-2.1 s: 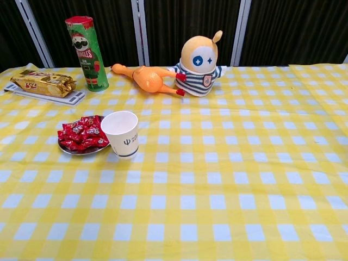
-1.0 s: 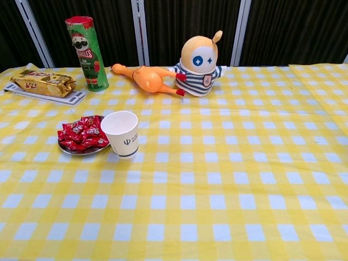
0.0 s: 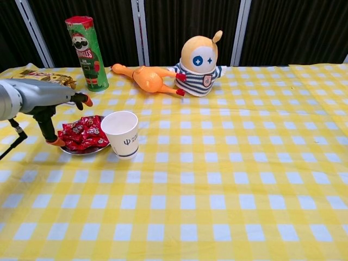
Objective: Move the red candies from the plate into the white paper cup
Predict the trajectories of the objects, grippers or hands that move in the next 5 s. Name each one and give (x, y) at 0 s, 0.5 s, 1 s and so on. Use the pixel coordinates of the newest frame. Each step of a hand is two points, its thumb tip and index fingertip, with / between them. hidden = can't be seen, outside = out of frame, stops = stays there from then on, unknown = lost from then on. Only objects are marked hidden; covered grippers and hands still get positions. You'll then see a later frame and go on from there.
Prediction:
red wrapped candy: (92, 132) (92, 132) (93, 132) (95, 133) (93, 133) (87, 119) (96, 98) (109, 92) (116, 106) (122, 114) (123, 117)
red wrapped candy: (75, 137) (75, 137) (75, 137) (74, 138) (73, 137) (67, 121) (74, 99) (86, 92) (92, 105) (98, 111) (100, 113)
red wrapped candy: (78, 128) (78, 128) (78, 129) (79, 131) (79, 129) (75, 114) (84, 91) (97, 84) (103, 97) (109, 104) (111, 107)
robot hand: (64, 144)/(91, 105) (74, 150)/(97, 118) (79, 151)/(97, 125) (83, 148)/(95, 127) (83, 143)/(92, 127) (80, 127)/(87, 114) (91, 104)/(97, 94) (104, 97)/(110, 87) (109, 111)/(117, 102) (115, 118)/(123, 109) (117, 121)/(124, 112)

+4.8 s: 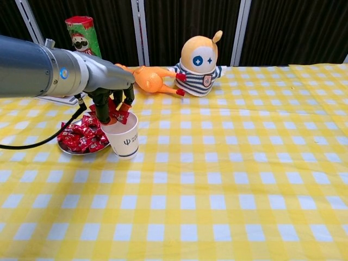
red wrapped candy: (121, 116) (126, 118) (130, 119) (130, 120) hidden hidden hidden hidden hidden hidden hidden
red wrapped candy: (98, 113) (103, 114) (107, 115) (110, 117) hidden hidden hidden hidden hidden hidden hidden
red wrapped candy: (109, 107) (114, 108) (118, 110) (119, 110) hidden hidden hidden hidden hidden hidden hidden
robot hand: (115, 121)/(122, 112) (119, 122)/(127, 113) (123, 124)/(130, 114) (124, 124)/(132, 115) (125, 125)/(136, 115) (119, 116)/(134, 100) (95, 115)/(117, 84) (74, 142)/(96, 110) (75, 150)/(95, 121) (79, 151)/(96, 124) (85, 147)/(96, 127)

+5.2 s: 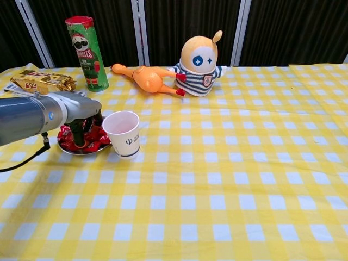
red wrapped candy: (90, 135) (86, 125) (83, 98) (114, 98) (123, 114) (122, 129) stops
red wrapped candy: (82, 140) (74, 130) (69, 105) (97, 105) (108, 118) hidden hidden hidden hidden hidden hidden
red wrapped candy: (92, 147) (90, 147) (89, 147) (89, 147) (89, 147) (89, 147) (89, 147) (89, 147) (89, 147) (89, 145) (86, 141)
robot hand: (87, 144)/(96, 129) (82, 134)/(89, 119) (83, 108)/(88, 95) (113, 109)/(118, 95) (123, 122)/(129, 109) (125, 123)/(134, 111) (117, 117)/(131, 98) (88, 130)/(107, 106) (84, 142)/(101, 118) (88, 150)/(103, 127) (85, 150)/(99, 131)

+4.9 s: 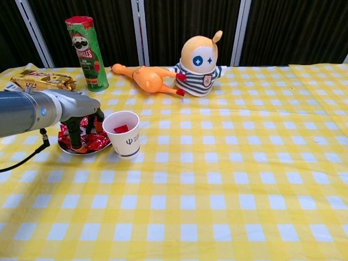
red wrapped candy: (95, 139) (95, 139) (95, 139) (93, 139) (90, 135) (87, 123) (87, 102) (109, 103) (126, 119) (128, 127) (128, 127)
red wrapped candy: (86, 141) (85, 139) (84, 139) (83, 138) (80, 132) (77, 117) (76, 97) (97, 97) (113, 113) (117, 130) (117, 130)
robot hand: (85, 151)/(99, 132) (82, 145)/(97, 125) (81, 151)/(95, 131) (83, 147)/(92, 134) (81, 140)/(88, 131) (78, 124)/(84, 117) (79, 105)/(84, 97) (100, 106)/(106, 98) (116, 122)/(122, 115) (119, 122)/(129, 112) (105, 117)/(123, 96)

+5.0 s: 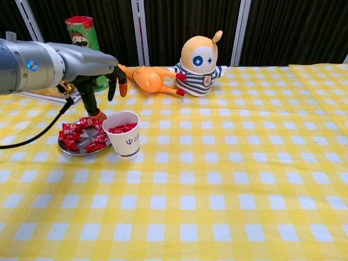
red wrapped candy: (72, 128) (72, 128) (72, 128) (72, 128) (72, 128) (72, 128) (76, 130) (84, 130) (84, 129) (85, 128) (86, 132)
robot hand: (105, 117)/(123, 96) (71, 127)/(87, 107) (50, 136)/(67, 117) (57, 144)/(71, 126) (49, 138)/(63, 120) (59, 134)/(72, 121) (65, 139)/(78, 126) (71, 143)/(85, 126) (67, 143)/(82, 120) (69, 143)/(84, 119) (73, 148)/(87, 126)

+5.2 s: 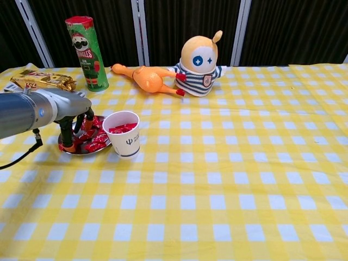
red wrapped candy: (86, 134) (85, 138) (84, 134) (87, 119) (100, 108) (125, 118) stops
red wrapped candy: (76, 143) (77, 143) (79, 143) (81, 142) (84, 143) (84, 143) (84, 143) (84, 143) (84, 143) (84, 144) (85, 137)
robot hand: (75, 151)/(88, 129) (78, 147)/(87, 134) (80, 138)/(85, 130) (82, 122)/(87, 114) (94, 112)/(100, 104) (120, 123)/(127, 111) (116, 116)/(127, 93) (93, 115)/(107, 90) (72, 142)/(85, 123) (78, 154)/(91, 136) (83, 142)/(88, 135)

